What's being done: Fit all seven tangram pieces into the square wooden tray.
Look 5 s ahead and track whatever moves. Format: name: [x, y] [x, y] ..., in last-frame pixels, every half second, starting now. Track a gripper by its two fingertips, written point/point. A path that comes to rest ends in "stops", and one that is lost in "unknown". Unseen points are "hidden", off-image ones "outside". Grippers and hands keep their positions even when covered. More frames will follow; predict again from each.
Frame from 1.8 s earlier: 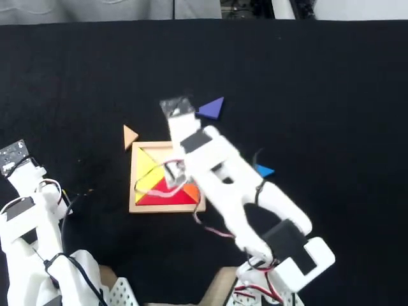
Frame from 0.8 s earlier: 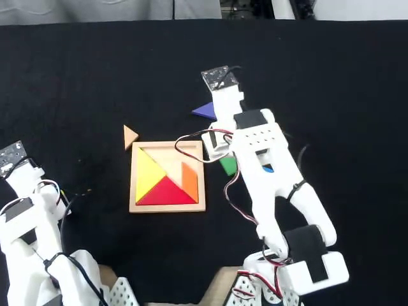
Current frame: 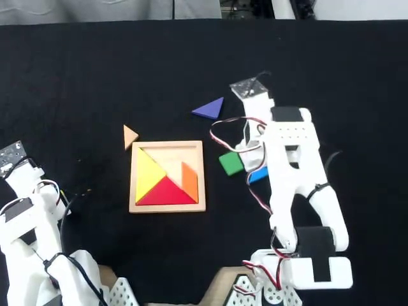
purple triangle: [210, 109] [210, 109] [210, 109] hidden hidden [225, 122] [234, 136] hidden hidden hidden hidden
right gripper: [265, 159]/[258, 162] [243, 128]/[237, 131] [220, 111]/[214, 114] [208, 116]/[203, 120] [220, 121]/[216, 125] [233, 127]/[228, 132] [238, 137]/[231, 143] [238, 142]/[229, 151] stops

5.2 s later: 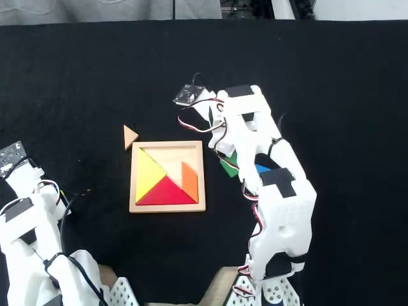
right gripper: [237, 145]/[227, 154] [232, 142]/[223, 150] [228, 138]/[219, 146] [224, 135]/[215, 143] [228, 132]/[220, 141] [227, 131]/[219, 139] [227, 129]/[218, 138] [223, 130]/[214, 138] [221, 130]/[212, 139] [226, 126]/[216, 135] [234, 119]/[223, 129]

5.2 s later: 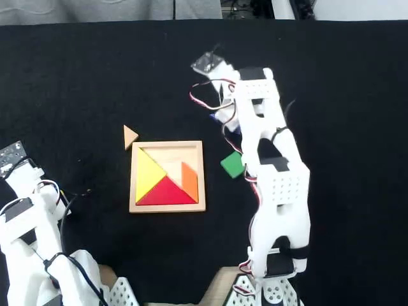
purple triangle: [229, 121] [229, 121] [223, 126] [209, 138] [196, 149] [191, 159] [188, 160] stops
right gripper: [237, 116]/[226, 126] [236, 116]/[225, 126] [230, 120]/[219, 131] [215, 131]/[204, 142] [202, 142]/[191, 153] [196, 152]/[184, 163] [193, 153]/[182, 164] [193, 152]/[181, 163] [193, 151]/[180, 163] [197, 147]/[183, 160] [206, 141]/[194, 151]

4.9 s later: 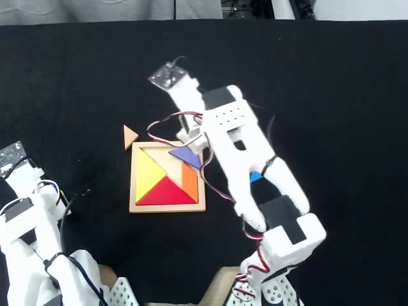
left gripper: [52, 210]/[57, 207] [52, 210]/[57, 207] [52, 210]/[57, 207] [52, 210]/[57, 207] [52, 210]/[57, 207] [84, 164]/[91, 163] [125, 134]/[131, 133] [130, 134]/[136, 132] [125, 136]/[132, 134] [120, 138]/[130, 134] [114, 140]/[127, 134]
right gripper: [205, 137]/[193, 148] [210, 154]/[200, 163] [214, 152]/[203, 160] [217, 150]/[207, 158] [220, 148]/[210, 155] [225, 142]/[215, 149] stops

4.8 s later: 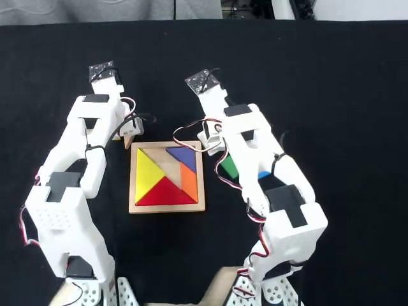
small tan triangle: [129, 136] [117, 137] [117, 137] [117, 138] [112, 141] [110, 143] [103, 145] [101, 146] [101, 146] [111, 152] [130, 159]
left gripper: [118, 138]/[130, 135] [108, 142]/[123, 134] [114, 133]/[124, 128] [117, 135]/[124, 131] [106, 147]/[117, 138] [97, 150]/[111, 139] [91, 151]/[106, 139] [91, 154]/[105, 140] [93, 153]/[105, 141] [102, 155]/[115, 146] [121, 160]/[135, 154]
right gripper: [226, 143]/[216, 150] [226, 143]/[216, 150] [226, 143]/[216, 150] [226, 143]/[216, 150] [226, 143]/[216, 150] [226, 143]/[216, 150] [226, 143]/[216, 150] [226, 143]/[216, 150] [226, 143]/[216, 150] [229, 143]/[219, 149] [237, 141]/[227, 146]

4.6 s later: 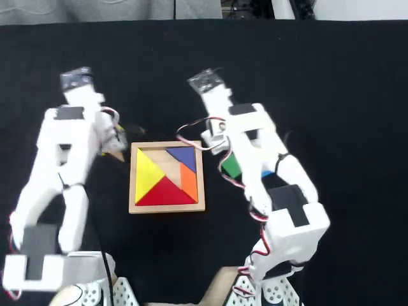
small tan triangle: [114, 153] [135, 160] [155, 168] [175, 175] stops
left gripper: [105, 155]/[118, 148] [125, 161]/[139, 156] [146, 167]/[160, 163] [167, 173]/[181, 171] [167, 173]/[181, 171] [164, 172]/[187, 163] [160, 163]/[186, 150] [166, 165]/[190, 153] [150, 160]/[180, 145] [102, 177]/[133, 157] [71, 202]/[98, 181]
right gripper: [229, 143]/[220, 149] [238, 141]/[229, 146] [247, 139]/[237, 143] [256, 137]/[246, 141] [256, 137]/[246, 141] [256, 137]/[246, 141] [256, 137]/[246, 141] [256, 137]/[246, 141] [256, 137]/[246, 141] [257, 139]/[247, 143] [242, 152]/[232, 157]

